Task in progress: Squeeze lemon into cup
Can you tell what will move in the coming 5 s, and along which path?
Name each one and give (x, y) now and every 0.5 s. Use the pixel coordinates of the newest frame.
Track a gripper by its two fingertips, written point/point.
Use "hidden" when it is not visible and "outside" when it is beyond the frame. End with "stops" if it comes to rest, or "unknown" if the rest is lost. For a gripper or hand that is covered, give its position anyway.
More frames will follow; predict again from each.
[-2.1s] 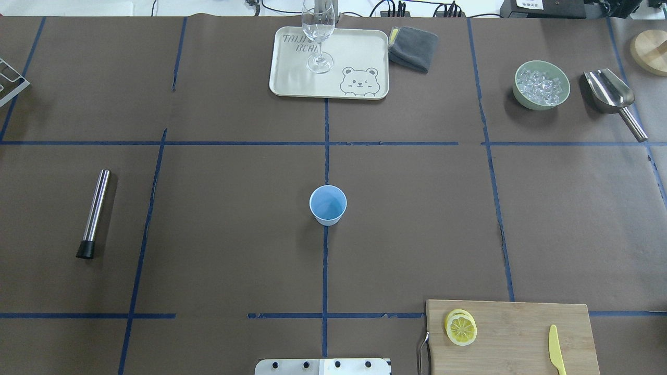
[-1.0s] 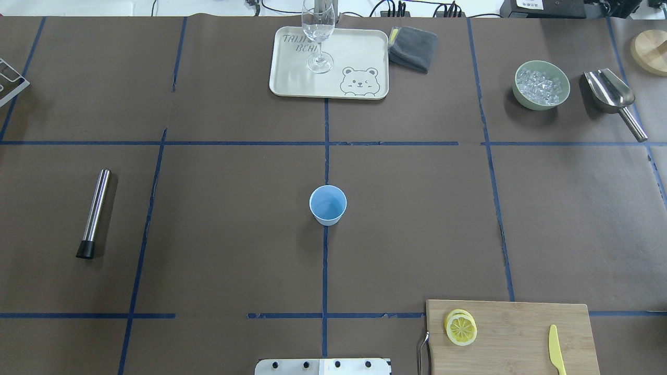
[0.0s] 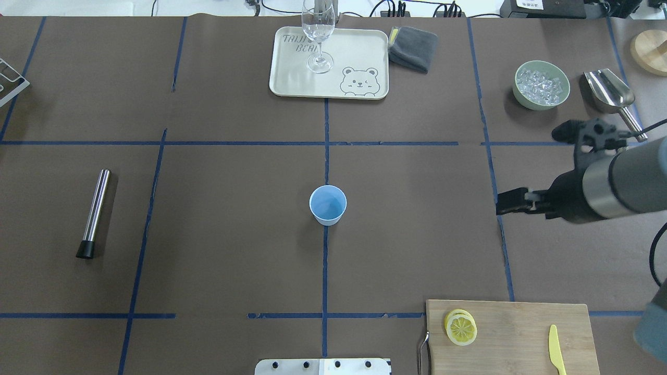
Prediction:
lemon slice: (462, 328) (462, 328) (462, 328) (462, 328) (462, 328) (462, 328) (462, 328) (461, 326) (469, 323) (470, 301) (421, 273)
robot's right gripper: (498, 211)/(543, 214) (448, 280)/(493, 283) (440, 312)/(484, 312) (440, 316)/(481, 316) (439, 321)/(481, 320) (440, 323)/(480, 322) (445, 322)/(473, 322) (445, 322)/(473, 321) (453, 321)/(476, 321) (455, 297)/(475, 298) (407, 271)/(429, 274)

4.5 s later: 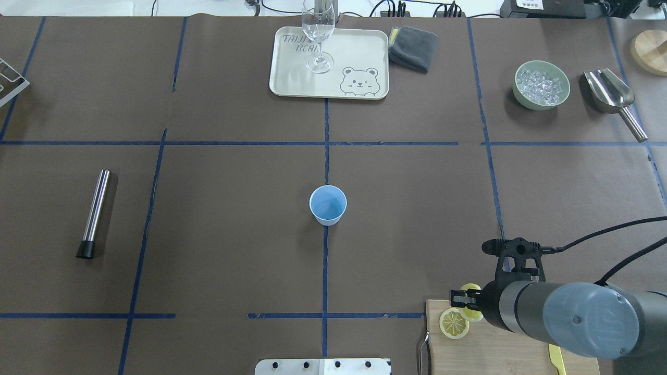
lemon slice: (472, 302) (423, 274) (374, 246) (343, 226) (332, 214) (327, 208) stops
robot's left gripper: outside outside outside outside outside outside outside outside outside (4, 166)/(45, 171) (57, 187)/(96, 190)
robot's right gripper: (455, 298)/(476, 299) (410, 273)/(432, 275) (356, 240)/(378, 243) (326, 213)/(346, 216) (319, 203)/(339, 206) (319, 202)/(340, 205) (311, 200)/(348, 206) (312, 195)/(354, 202) (346, 181)/(390, 186) (401, 161)/(446, 162) (450, 126)/(496, 126)

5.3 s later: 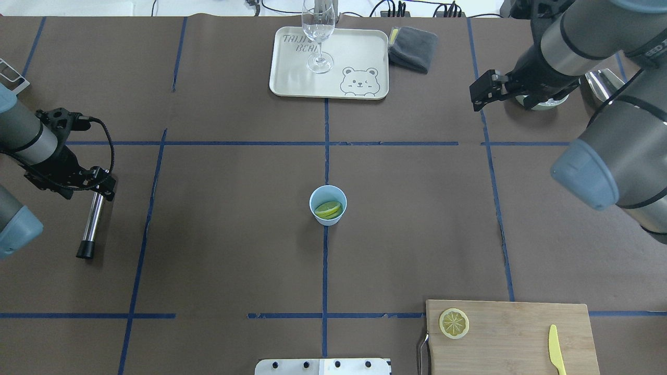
steel muddler with black tip: (94, 215) (94, 215) (94, 215) (94, 214) (93, 210) (81, 187) (54, 105) (84, 60) (132, 35) (174, 27) (219, 42)
robot's left gripper: (71, 196)/(110, 197) (79, 196)/(117, 198) (79, 196)/(116, 198) (87, 199)/(111, 200) (93, 197)/(105, 198) (79, 162)/(91, 163) (47, 89)/(61, 92) (76, 36)/(92, 40) (134, 7)/(149, 13) outside (210, 8)/(225, 12)
robot's right gripper: (475, 109)/(521, 107) (516, 96)/(561, 92) (522, 93)/(567, 90) (522, 93)/(567, 90) (523, 91)/(569, 88) (546, 84)/(592, 83) (611, 101)/(656, 98) outside outside outside outside

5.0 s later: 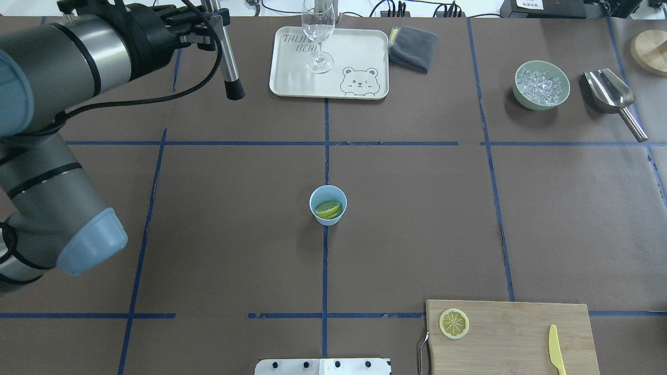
steel muddler with black tip: (222, 44) (255, 77) (287, 112) (299, 128) (305, 151) (312, 163) (321, 169) (325, 175) (327, 182) (327, 189) (327, 190)
robot's left gripper: (213, 10)/(228, 14) (251, 45)/(266, 48) (278, 96)/(294, 98) (291, 108)/(308, 112) (296, 127)/(312, 131) (298, 139)/(314, 143) (311, 146)/(327, 149) (319, 156)/(334, 160) (323, 167)/(337, 172) (323, 172)/(337, 177) (323, 175)/(337, 180)

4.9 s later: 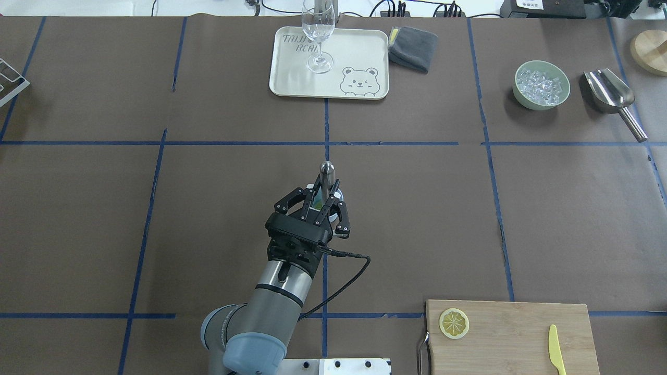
steel muddler with black tip: (327, 191) (328, 190) (331, 187) (332, 177) (328, 153) (300, 130) (243, 134) (155, 128) (112, 140) (89, 160) (71, 178)
robot's left gripper: (323, 175)/(337, 179) (324, 176)/(337, 180) (329, 172)/(343, 177) (330, 159)/(345, 164) (329, 129)/(346, 136) (297, 106)/(312, 115) (245, 117)/(257, 128) (163, 109)/(172, 121) (89, 122)/(99, 132) (76, 140)/(86, 148) (77, 157)/(87, 164)

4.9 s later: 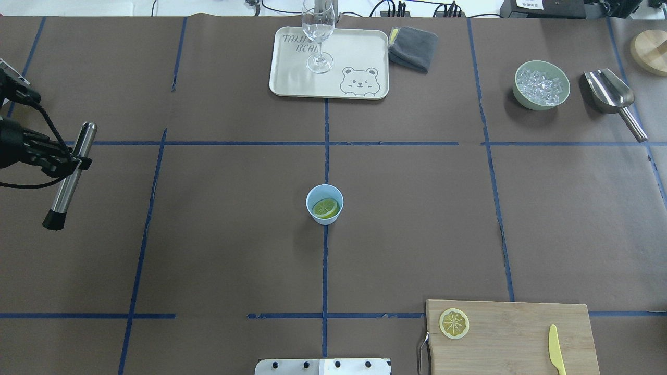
steel muddler with black tip: (71, 176) (73, 185) (75, 195) (80, 203) (101, 206) (111, 209) stops
robot's left gripper: (78, 156)/(88, 163) (72, 166)/(84, 170) (74, 184)/(86, 186) (87, 182)/(99, 182) (112, 191)/(123, 192) (114, 195)/(126, 196) (112, 197)/(124, 198) (98, 193)/(134, 195) (86, 165)/(126, 166) (31, 108)/(72, 112) outside

